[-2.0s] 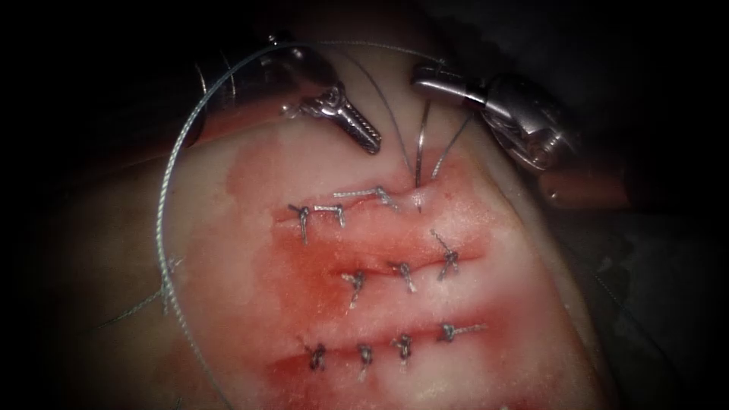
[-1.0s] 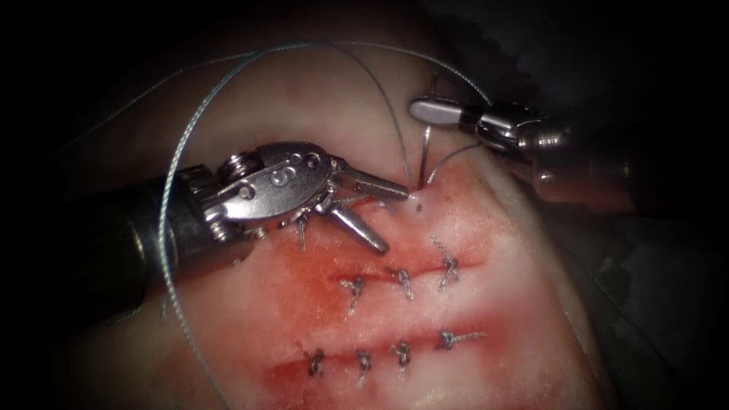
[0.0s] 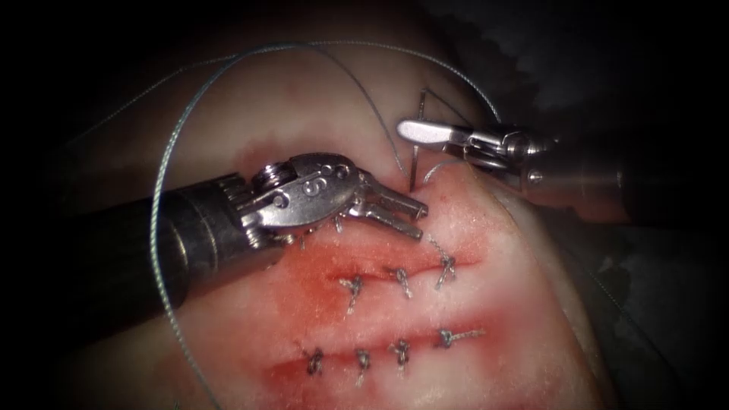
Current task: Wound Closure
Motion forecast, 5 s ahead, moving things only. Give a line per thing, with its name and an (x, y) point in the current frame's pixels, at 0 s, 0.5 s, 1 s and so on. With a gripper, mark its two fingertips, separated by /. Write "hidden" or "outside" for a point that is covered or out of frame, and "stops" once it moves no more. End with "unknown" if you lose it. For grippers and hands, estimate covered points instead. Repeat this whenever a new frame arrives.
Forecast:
curved metal suture needle: (417, 153) (440, 173) (445, 32) (478, 48) (421, 79) (254, 145) (219, 135) (196, 25) hidden hidden hidden
braided green suture thread: (271, 148) (279, 159) (336, 159) (337, 165) (315, 171) (284, 171) (276, 171) (325, 199) (370, 222) (370, 268) (413, 243)
left gripper: (426, 211)/(420, 236) (445, 199)/(443, 207) outside outside outside (208, 126)/(206, 139) (239, 79)/(238, 90) outside outside outside outside
right gripper: (399, 131)/(401, 124) (396, 159)/(429, 113) (444, 89)/(473, 28) (467, 112)/(470, 97) (336, 227)/(337, 217) (347, 246)/(349, 235) (297, 281)/(296, 270) (290, 405)/(287, 395) outside outside outside

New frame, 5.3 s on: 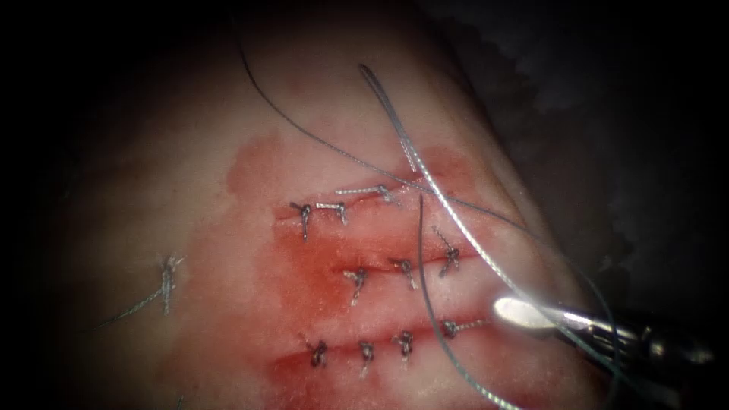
braided green suture thread: (439, 228) (444, 245) (445, 239) (419, 239) (434, 207) (482, 171) (458, 203) (448, 241) (467, 237) (501, 205) (501, 199)
right gripper: (496, 305)/(498, 315) (426, 247)/(432, 285) (434, 195)/(427, 247) (407, 187)/(403, 220) (388, 196)/(390, 207) outside outside (607, 280)/(640, 225) (492, 257)/(532, 177) (445, 203)/(471, 142) (500, 224)/(510, 192)

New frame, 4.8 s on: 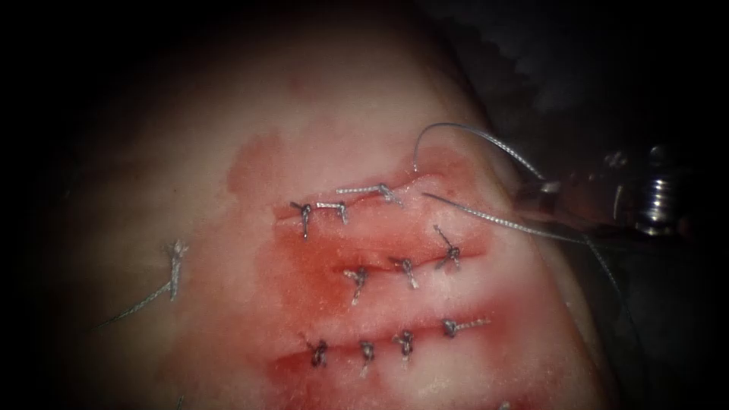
braided green suture thread: (501, 199) (501, 199) (501, 199) (514, 212) (479, 198) (451, 180) (454, 181) (464, 187) (474, 192) (478, 194) (481, 194)
left gripper: outside (97, 71)/(66, 91) (103, 78)/(71, 98) (109, 82)/(76, 102) (116, 84)/(82, 103) (120, 85)/(86, 105) stops
right gripper: (514, 210)/(518, 196) (480, 245)/(496, 185) (477, 234)/(486, 204) (557, 257)/(562, 247) outside outside outside outside outside outside outside

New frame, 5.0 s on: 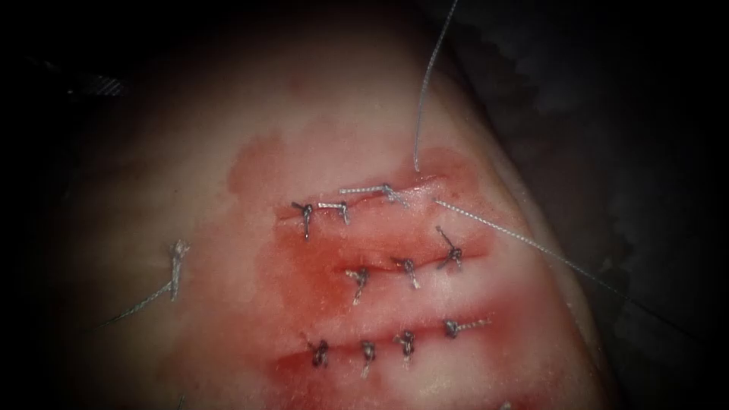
braided green suture thread: (481, 194) (467, 188) (471, 201) (475, 213) (478, 223) stops
left gripper: (124, 88)/(90, 107) (125, 89)/(91, 108) (127, 90)/(92, 109) (128, 91)/(93, 111) (134, 97)/(99, 116) (161, 121)/(124, 139) (188, 144)/(150, 162) (214, 170)/(177, 189) (240, 200)/(207, 222) (304, 242)/(280, 278) (521, 299)/(491, 385)
right gripper: outside outside outside outside outside outside outside (535, 360)/(566, 325) (552, 363)/(576, 330) (589, 351)/(616, 311) (653, 305)/(678, 262)

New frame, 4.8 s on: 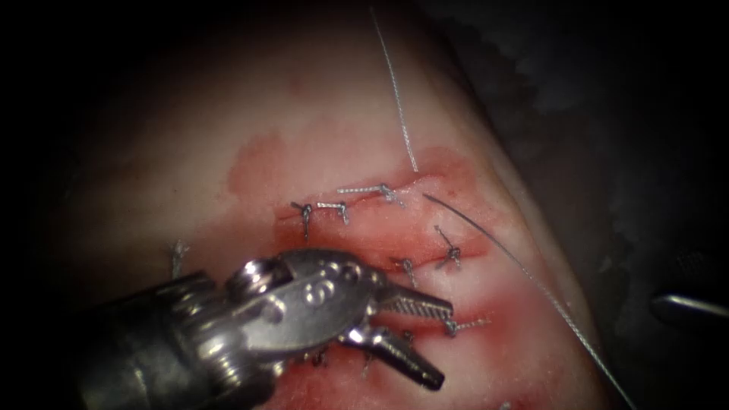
braided green suture thread: (478, 223) (478, 223) (478, 223) (478, 223) (475, 218) (470, 221) (476, 232) (461, 202) (410, 133) (385, 140) (375, 143)
left gripper: (452, 312)/(440, 384) (624, 279)/(567, 387) (649, 384)/(609, 408) (649, 388)/(615, 408) (637, 384)/(622, 406) (634, 396)/(631, 407) (642, 408)/(640, 408) (536, 281)/(533, 285) (308, 19)/(307, 31) (286, 7)/(286, 14) (365, 3)/(366, 9)
right gripper: (653, 305)/(678, 262) outside outside (697, 189)/(704, 182) (677, 202)/(684, 195) (663, 211)/(670, 203) (657, 214)/(664, 206) (631, 207)/(639, 200) (593, 166)/(602, 157) (595, 93)/(607, 79) (454, 84)/(463, 70)

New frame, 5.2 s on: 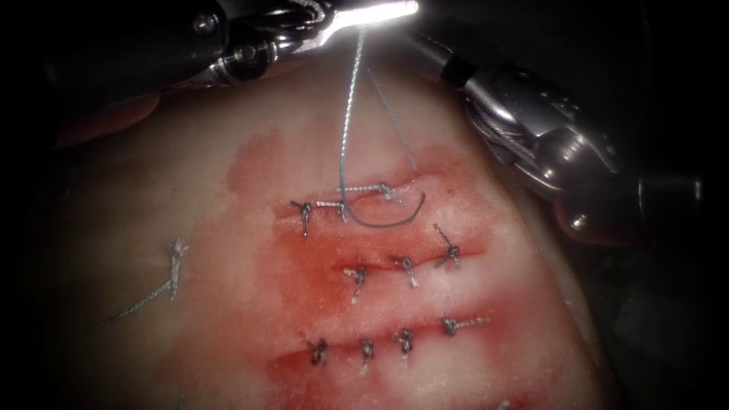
braided green suture thread: (370, 148) (390, 154) (403, 125) (416, 97) (421, 94) (433, 100) (443, 99) (425, 103) (418, 109) (416, 112) (416, 120)
left gripper: (416, 5)/(417, 11) (458, 16)/(458, 23) (423, 41)/(423, 48) (388, 66)/(389, 74) (367, 93)/(368, 102) (390, 106)/(390, 115) (425, 100)/(425, 108) (402, 98)/(402, 106) (387, 107)/(387, 115) (363, 123)/(363, 131) (371, 137)/(371, 143)
right gripper: (394, 41)/(401, 32) (328, 139)/(333, 129) (338, 129)/(358, 104) (348, 120)/(384, 80) (362, 100)/(394, 69) (368, 97)/(385, 84) (353, 129)/(362, 115) (329, 159)/(339, 136) (333, 154)/(339, 137) (357, 122)/(371, 107) (384, 104)/(398, 95)

